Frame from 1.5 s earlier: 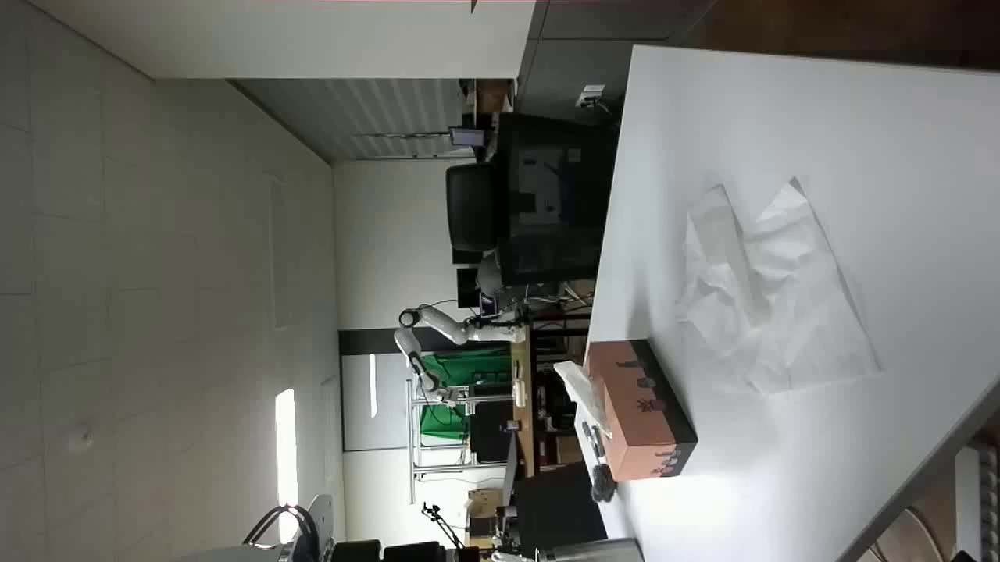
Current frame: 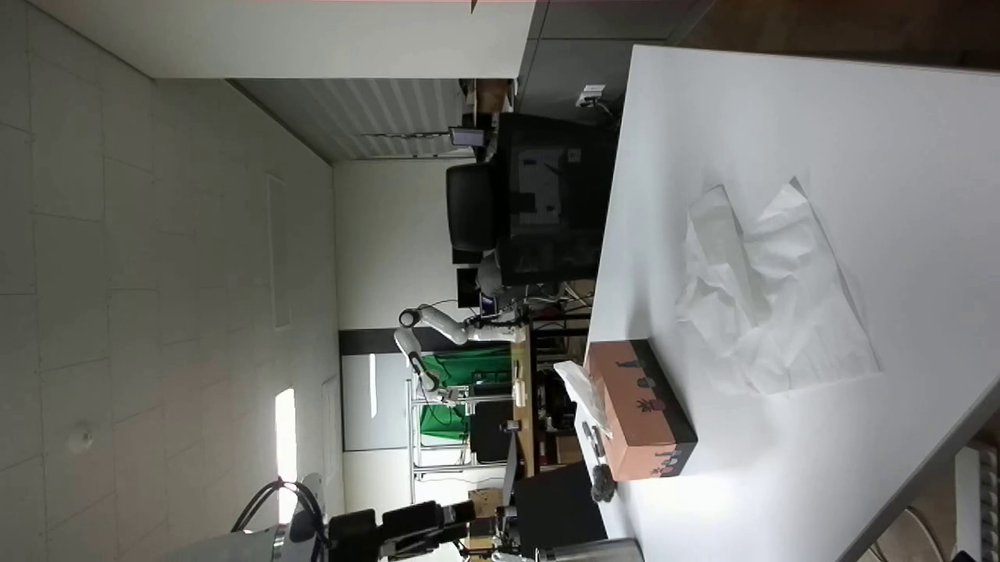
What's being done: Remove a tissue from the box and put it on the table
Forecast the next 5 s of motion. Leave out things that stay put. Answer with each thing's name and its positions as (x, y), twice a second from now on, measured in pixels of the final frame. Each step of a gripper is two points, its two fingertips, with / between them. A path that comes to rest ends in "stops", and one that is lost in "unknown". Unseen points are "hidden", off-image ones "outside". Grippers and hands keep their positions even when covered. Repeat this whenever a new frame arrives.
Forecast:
white tissue: (581, 393) (581, 393) (581, 393) (581, 393) (581, 393) (581, 393) (581, 393) (580, 393) (577, 392) (570, 376) (560, 345)
orange tissue box: (639, 411) (639, 411) (639, 411) (639, 411) (639, 411) (639, 411) (639, 411) (639, 411) (639, 411) (638, 400) (638, 387)
black robot gripper: (473, 509)/(467, 532) (524, 446)/(513, 464) (558, 406)/(556, 422) (567, 396)/(574, 411) (558, 389)/(569, 402) (557, 366)/(563, 379) (559, 358)/(560, 376) (560, 362)/(561, 377) (561, 366)/(563, 373) (541, 341)/(544, 346) (524, 303)/(525, 307)

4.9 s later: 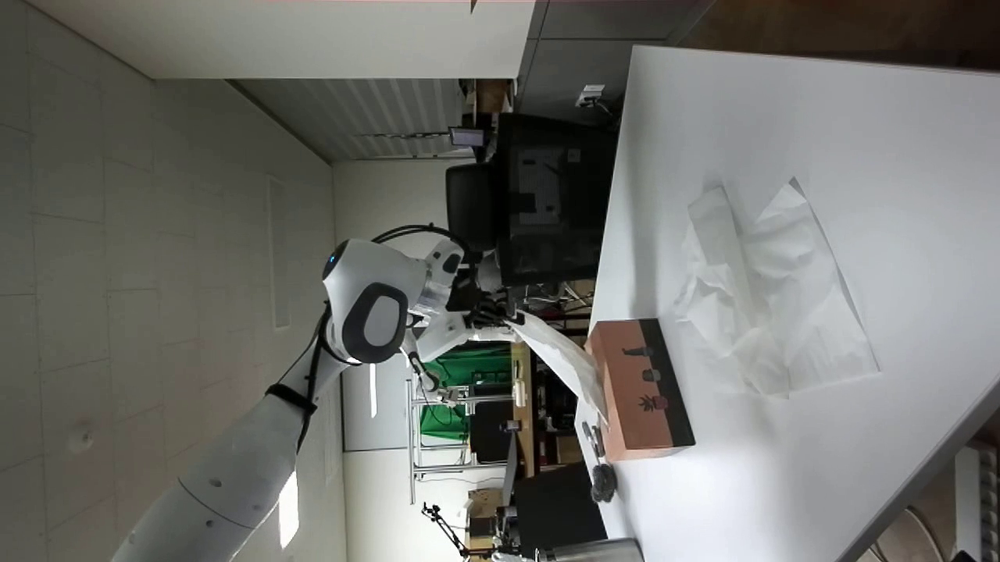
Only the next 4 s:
white tissue: (562, 361) (558, 302) (609, 272) (642, 272) (670, 272) (687, 276) (692, 279) (677, 275) (667, 276)
black robot gripper: (522, 315)/(523, 320) (531, 270)/(533, 274) (577, 239)/(580, 244) (610, 245)/(613, 250) (641, 257)/(645, 262) (667, 281)/(669, 286) (671, 282)/(668, 286) (632, 275)/(625, 272) (602, 273)/(594, 269)

